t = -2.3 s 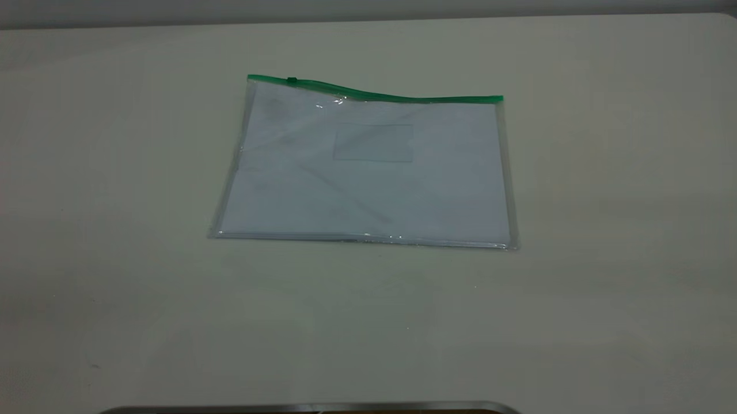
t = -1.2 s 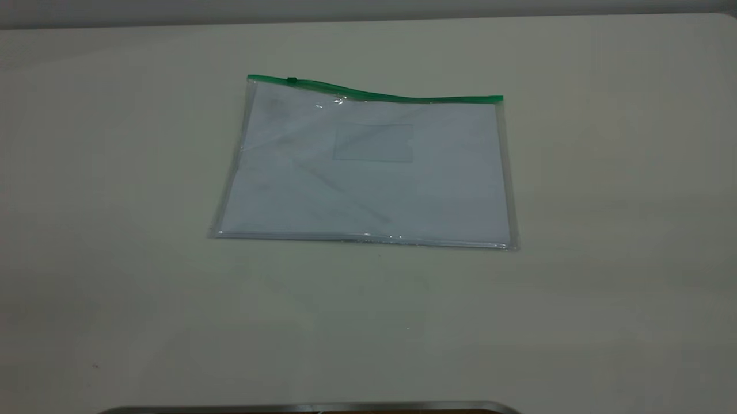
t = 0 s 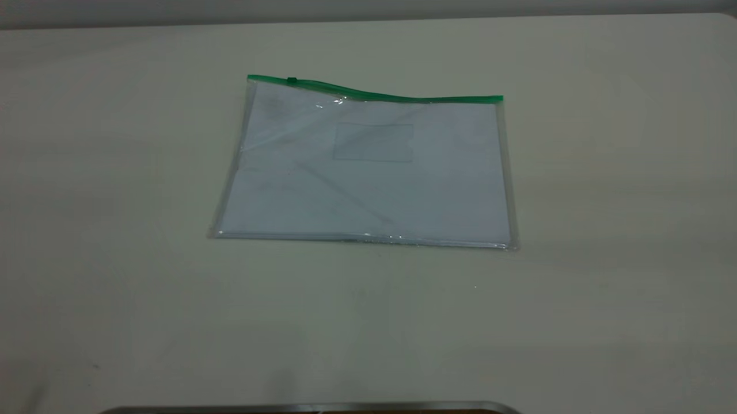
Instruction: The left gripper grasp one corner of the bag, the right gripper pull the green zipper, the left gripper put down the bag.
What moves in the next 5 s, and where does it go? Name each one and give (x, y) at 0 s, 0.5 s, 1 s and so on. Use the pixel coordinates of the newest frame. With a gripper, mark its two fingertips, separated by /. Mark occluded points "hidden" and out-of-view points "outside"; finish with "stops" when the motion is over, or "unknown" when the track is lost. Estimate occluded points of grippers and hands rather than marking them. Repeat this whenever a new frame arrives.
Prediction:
clear document bag with green zipper: (368, 166) (368, 166) (368, 166) (368, 166) (368, 166) (368, 166) (370, 164) (385, 179) (393, 206) (403, 240) (428, 253)
robot's left gripper: outside outside outside (191, 60)/(221, 54) (243, 93)/(271, 92) (251, 108)/(279, 107) (276, 100)/(284, 99) (303, 95)/(304, 97) (318, 106)/(318, 108) (361, 118)/(359, 121) (416, 119)/(415, 123)
robot's right gripper: outside outside outside outside outside outside outside outside (638, 38)/(675, 28) (475, 92)/(495, 75) (444, 90)/(461, 71)

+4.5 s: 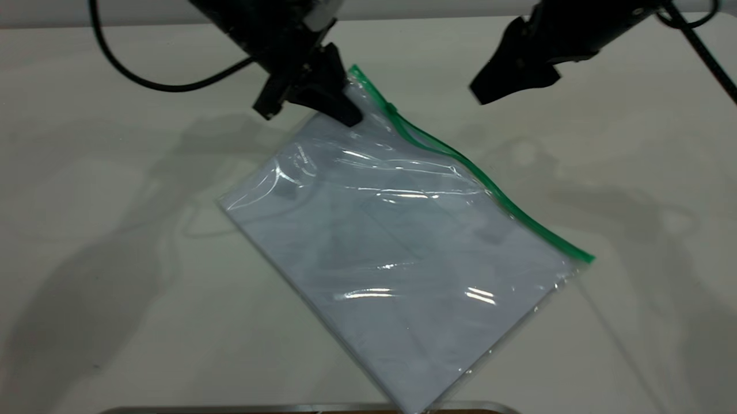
clear document bag with green zipper: (402, 239) (427, 252) (438, 246) (442, 244) (446, 243) (439, 221) (427, 201) (432, 175) (448, 172) (441, 187) (437, 196)
robot's left gripper: (359, 118)/(357, 121) (415, 121)/(413, 124) (426, 107)/(425, 111) (427, 106)/(425, 110) (434, 102)/(433, 105) (425, 83)/(425, 86) (405, 68)/(405, 71) (383, 54)/(383, 56) (370, 60)/(370, 62) (343, 91)/(343, 93) (336, 99)/(335, 101)
robot's right gripper: (478, 91)/(500, 74) (444, 88)/(461, 69) (436, 112)/(453, 95) (442, 104)/(450, 98) (451, 101)/(452, 100) (458, 103)/(460, 102) (478, 111)/(480, 109) (508, 109)/(509, 108) (556, 110)/(558, 109) (584, 125)/(586, 124) (615, 133)/(617, 132)

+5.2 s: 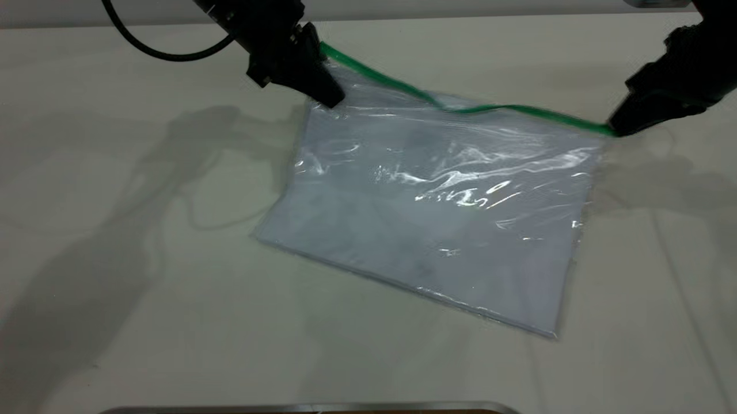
clear document bag with green zipper: (436, 197) (398, 206) stops
robot's left gripper: (335, 100)/(334, 103) (318, 88)/(317, 108) outside outside outside outside outside outside outside outside outside
robot's right gripper: (617, 131)/(622, 130) (635, 90)/(669, 85) outside outside outside outside outside outside outside outside outside

